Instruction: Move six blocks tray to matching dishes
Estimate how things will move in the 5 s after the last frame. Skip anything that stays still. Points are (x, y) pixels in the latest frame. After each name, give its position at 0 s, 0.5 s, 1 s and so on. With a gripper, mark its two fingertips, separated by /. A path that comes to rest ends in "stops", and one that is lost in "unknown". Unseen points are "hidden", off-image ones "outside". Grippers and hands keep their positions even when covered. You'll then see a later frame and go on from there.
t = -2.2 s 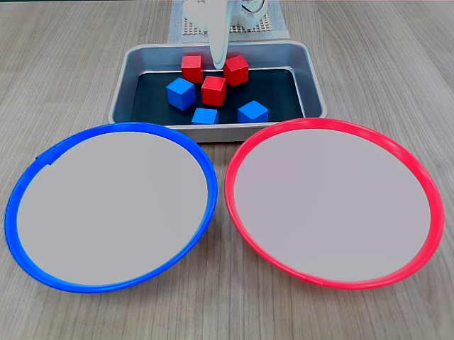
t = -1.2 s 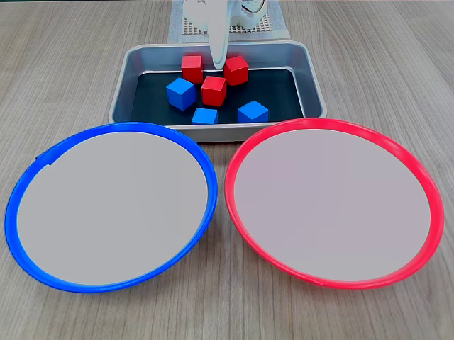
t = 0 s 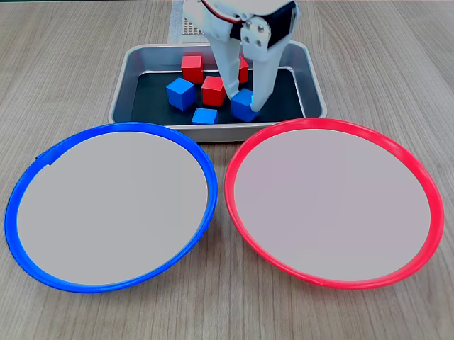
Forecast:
blue cube: (245, 106) (193, 151) (140, 197) (99, 234) (99, 234) (97, 236) (93, 244) stops
blue cube: (205, 121) (205, 121) (205, 121) (205, 121) (204, 109) (176, 89) (114, 209) stops
red cube: (214, 91) (214, 91) (214, 91) (214, 91) (214, 91) (214, 91) (214, 91) (214, 91) (230, 91) (310, 87) (319, 203)
white robot gripper: (233, 98)/(255, 110) (212, 89)/(240, 99) (191, 81)/(224, 87) (177, 84)/(215, 86) (187, 109)/(225, 110) (164, 69)/(202, 75) (134, 106)/(181, 113) (196, 63)/(227, 66) (210, 81)/(245, 85) (287, 86)/(329, 86) (300, 102)/(333, 101)

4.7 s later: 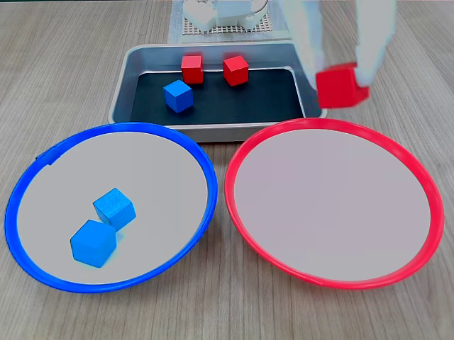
blue cube: (114, 209) (114, 209) (114, 209) (113, 209) (109, 208) (104, 208) stops
blue cube: (178, 96) (178, 96) (178, 96) (175, 106) (160, 155) (146, 203) (137, 232) stops
red cube: (342, 86) (310, 235) (306, 211) (306, 211) (306, 211) (306, 211) (306, 211) (306, 211) (306, 211) (306, 211) (300, 209)
red cube: (236, 71) (236, 71) (236, 71) (236, 71) (236, 71) (236, 71) (236, 71) (236, 71) (231, 74) (282, 84) (326, 192)
white robot gripper: (317, 89)/(363, 86) (266, 97)/(293, 97) (159, 62)/(177, 68) (168, 81)/(195, 96) (175, 80)/(196, 88) (182, 78)/(197, 81) (195, 71)/(213, 68) (217, 55)/(251, 45) (217, 72)/(244, 66) (264, 87)/(301, 84) (264, 81)/(290, 80)

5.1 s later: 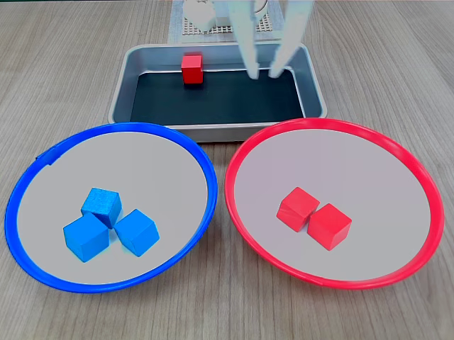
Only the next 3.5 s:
red cube: (298, 209) (298, 209) (298, 209) (298, 209) (295, 221) (293, 229) stops
red cube: (192, 69) (192, 69) (192, 69) (217, 74) (306, 137) (355, 185) (349, 198) (343, 211)
white robot gripper: (254, 78)/(273, 77) (168, 55)/(211, 53) (178, 72)/(215, 69) (201, 76)/(235, 78) (248, 89)/(303, 84) (258, 89)/(313, 81) (233, 77)/(262, 75) (207, 66)/(210, 68)

